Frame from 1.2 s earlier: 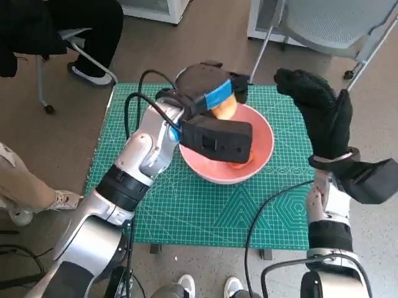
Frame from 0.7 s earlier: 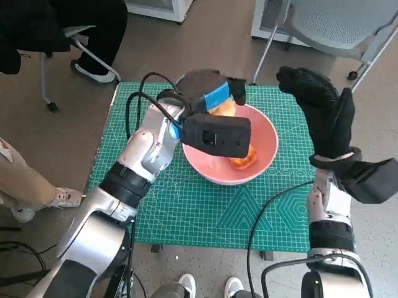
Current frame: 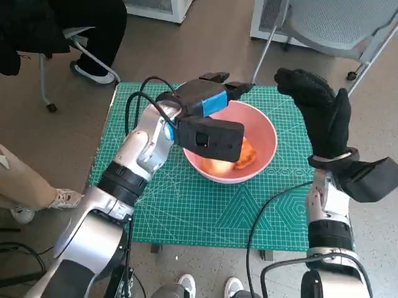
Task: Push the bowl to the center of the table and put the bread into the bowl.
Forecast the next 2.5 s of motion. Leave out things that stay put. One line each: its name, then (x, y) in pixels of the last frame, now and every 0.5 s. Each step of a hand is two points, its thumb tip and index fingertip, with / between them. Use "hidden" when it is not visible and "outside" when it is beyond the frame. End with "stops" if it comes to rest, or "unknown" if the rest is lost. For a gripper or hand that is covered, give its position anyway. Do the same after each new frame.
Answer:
pale bread roll: (217, 161) (218, 158) (211, 154) stops
left robot hand: (228, 125)/(252, 86) (219, 117)/(238, 64) (202, 110)/(204, 42) (178, 113)/(178, 43) (173, 114)/(175, 42) (169, 115)/(172, 42)
right robot hand: (343, 89)/(277, 73) (343, 87)/(277, 70) (338, 83)/(269, 63) (326, 78)/(255, 55) (323, 79)/(252, 53) (319, 79)/(248, 51)

